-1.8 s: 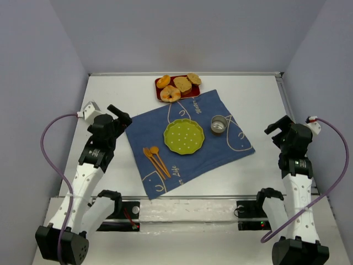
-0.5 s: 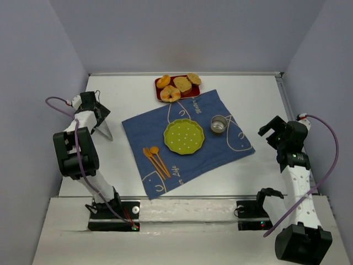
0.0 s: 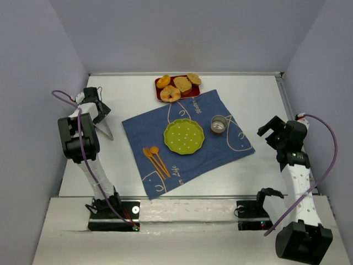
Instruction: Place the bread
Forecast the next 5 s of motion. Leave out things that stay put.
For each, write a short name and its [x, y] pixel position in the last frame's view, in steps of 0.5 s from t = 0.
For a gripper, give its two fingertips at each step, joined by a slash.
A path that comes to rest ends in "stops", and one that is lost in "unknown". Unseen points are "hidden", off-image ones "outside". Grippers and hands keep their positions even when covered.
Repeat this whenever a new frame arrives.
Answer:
metal tongs: [100, 123] [101, 122] [112, 100] [135, 78] [150, 71] [153, 77] [152, 86] [148, 86] hidden hidden hidden
robot's left gripper: [93, 127]/[105, 116] [95, 125]/[101, 119] [104, 110]/[112, 103] [142, 74]/[152, 69] [146, 75]/[157, 71] [151, 81]/[159, 78] [158, 91]/[166, 89] [134, 85]/[146, 86] [128, 81]/[140, 88] [136, 81]/[146, 90] [139, 85]/[149, 93]

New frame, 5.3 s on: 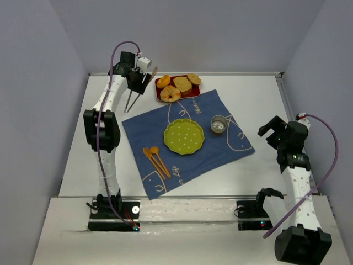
metal tongs: [139, 89] [145, 91] [149, 92] [156, 90] [156, 90] [155, 87] [158, 84] [178, 134] [181, 141] [179, 145] [171, 142]
golden bagel: [163, 82] [163, 82] [163, 82] [163, 82] [164, 82] [163, 77] [167, 78] [190, 127] [194, 134] [192, 140] [185, 137]
robot's left gripper: [134, 87]/[145, 92] [141, 88]/[152, 92] [144, 91]/[154, 94] [153, 87]/[163, 92] [152, 89]/[160, 92] [154, 88]/[159, 90] [153, 73]/[159, 74] [175, 131]/[180, 132] [178, 145]/[183, 145] [176, 144]/[183, 145] [167, 143]/[175, 143]

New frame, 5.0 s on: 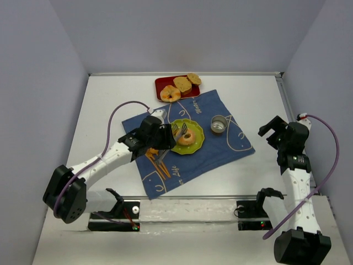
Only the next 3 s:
metal tongs: [172, 142] [167, 136] [149, 116] [111, 115] [110, 128] stops
robot's left gripper: [167, 143]/[175, 143] [161, 136]/[172, 135] [142, 118]/[154, 115] [104, 122]/[115, 115] [103, 134]/[117, 125] [90, 117]/[104, 103] unknown

